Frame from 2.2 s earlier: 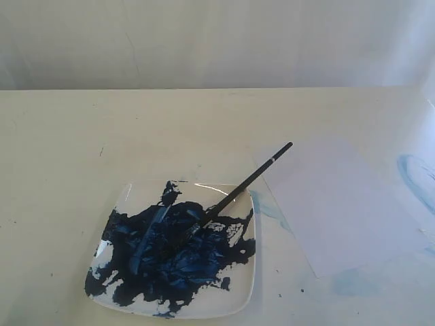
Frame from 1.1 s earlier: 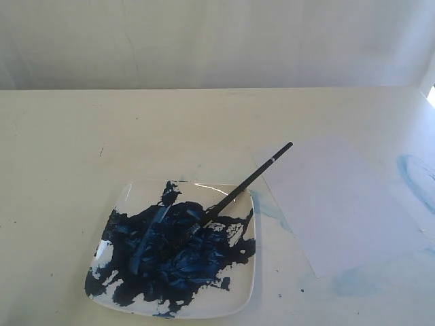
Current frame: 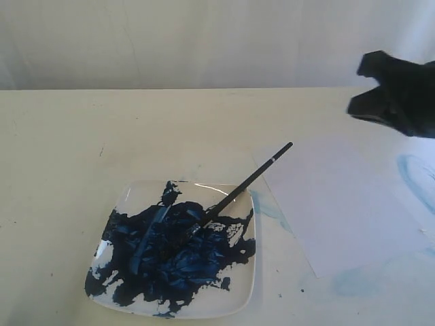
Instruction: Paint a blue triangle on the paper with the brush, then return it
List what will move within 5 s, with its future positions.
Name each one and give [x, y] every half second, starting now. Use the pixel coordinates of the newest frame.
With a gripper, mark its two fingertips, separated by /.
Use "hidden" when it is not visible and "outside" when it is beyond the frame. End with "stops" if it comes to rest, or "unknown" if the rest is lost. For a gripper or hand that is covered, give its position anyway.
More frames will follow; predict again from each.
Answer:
black paintbrush: [227, 200] [227, 200] [227, 200] [227, 200] [227, 200] [227, 200] [227, 200] [225, 200] [223, 195] [234, 154] [218, 133]
robot's right gripper: [363, 110]/[363, 110] [277, 138]/[277, 138] [271, 153]/[271, 153] [254, 153]/[283, 168] [250, 156]/[274, 180] [245, 164]/[264, 185] [243, 160]/[263, 182] [243, 162]/[256, 177] [249, 164]/[253, 169] [251, 112]/[256, 117] [225, 73]/[232, 74]

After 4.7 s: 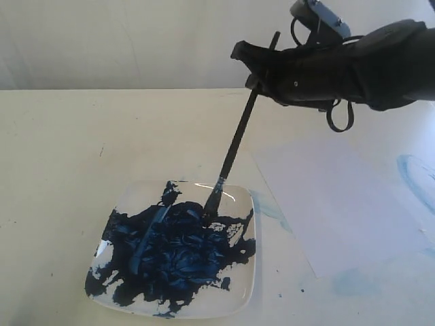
black paintbrush: [241, 129] [202, 135] [162, 141] [123, 147] [129, 167] [167, 138] [213, 96] [271, 53] [389, 61] [389, 58] [403, 45]
robot's right gripper: [250, 84]/[256, 87] [189, 64]/[197, 64] [115, 80]/[123, 79] [105, 107]/[114, 105] [111, 135]/[118, 133] [107, 120]/[115, 118] [114, 136]/[122, 133] outside outside outside outside

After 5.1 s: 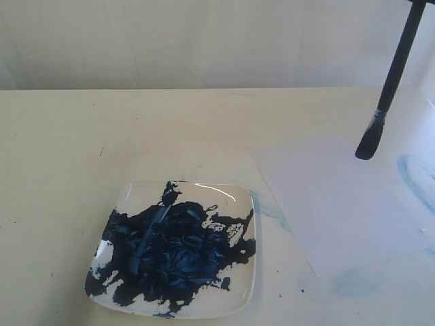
black paintbrush: [406, 42] [413, 41] [430, 45] [422, 49] [413, 53] [405, 57] [405, 57] [404, 58] [409, 60] [378, 86] [368, 83]
robot's left gripper: outside outside [211, 87]/[213, 87] [264, 105]/[265, 105] [289, 118]/[290, 117] [265, 61]/[266, 62] [227, 61]/[228, 63] [292, 151]/[293, 152] [308, 165]/[310, 166] [296, 182]/[298, 183] [294, 173]/[295, 174]
robot's right gripper: outside outside outside outside outside [414, 4]/[419, 4] [415, 3]/[419, 4] [415, 3]/[419, 4] [418, 7]/[423, 7] [381, 36]/[386, 36] [365, 43]/[370, 42]

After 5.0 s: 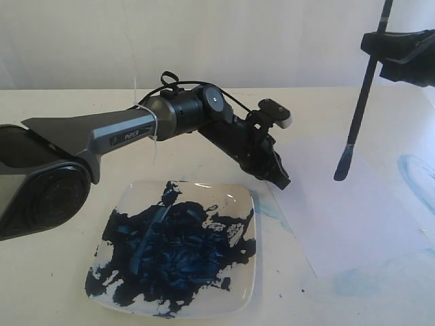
black paintbrush: [368, 83] [352, 90] [337, 96] [333, 92] [328, 93] [324, 101] [330, 105] [359, 98] [382, 75] [375, 67] [389, 83]
robot's right gripper: [365, 43]/[370, 42] [351, 55]/[356, 53] [327, 71]/[331, 68] [326, 66]/[330, 64] [320, 67]/[325, 64] [315, 77]/[320, 73] [316, 81]/[320, 78] [357, 76]/[362, 73] [379, 45]/[384, 42] [383, 7]/[391, 7] [410, 33]/[419, 36]

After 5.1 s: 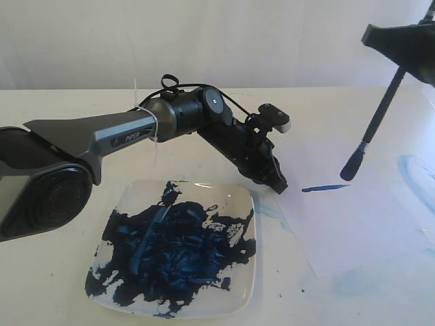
black paintbrush: [394, 87] [374, 90] [361, 92] [350, 93] [342, 94] [341, 98] [341, 102] [342, 106] [345, 110] [356, 115] [381, 121]
robot's right gripper: [406, 36]/[415, 39] [389, 43]/[398, 46] [359, 55]/[367, 56] [354, 64]/[362, 66] [345, 61]/[353, 63] [343, 66]/[351, 67] [344, 69]/[352, 70] [344, 71]/[351, 73] [348, 78]/[355, 79] [359, 84]/[367, 85] [383, 89]/[391, 91]

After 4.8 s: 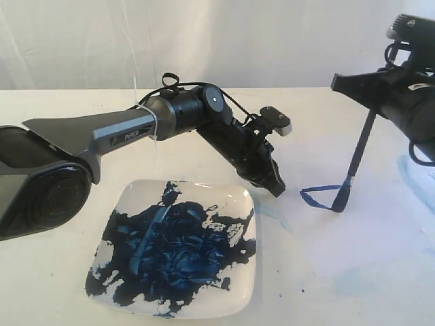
black paintbrush: [370, 118] [396, 126] [377, 115] [357, 104] [345, 99] [343, 103] [347, 108] [353, 114] [367, 116] [383, 116] [399, 117]
robot's right gripper: [374, 82]/[382, 83] [400, 85]/[409, 86] [393, 68]/[402, 70] [360, 57]/[368, 59] [349, 67]/[356, 69] [346, 71]/[353, 73] [346, 77]/[354, 78] [351, 82]/[359, 83] [366, 92]/[375, 93] [388, 92]/[397, 93] [404, 77]/[413, 78]

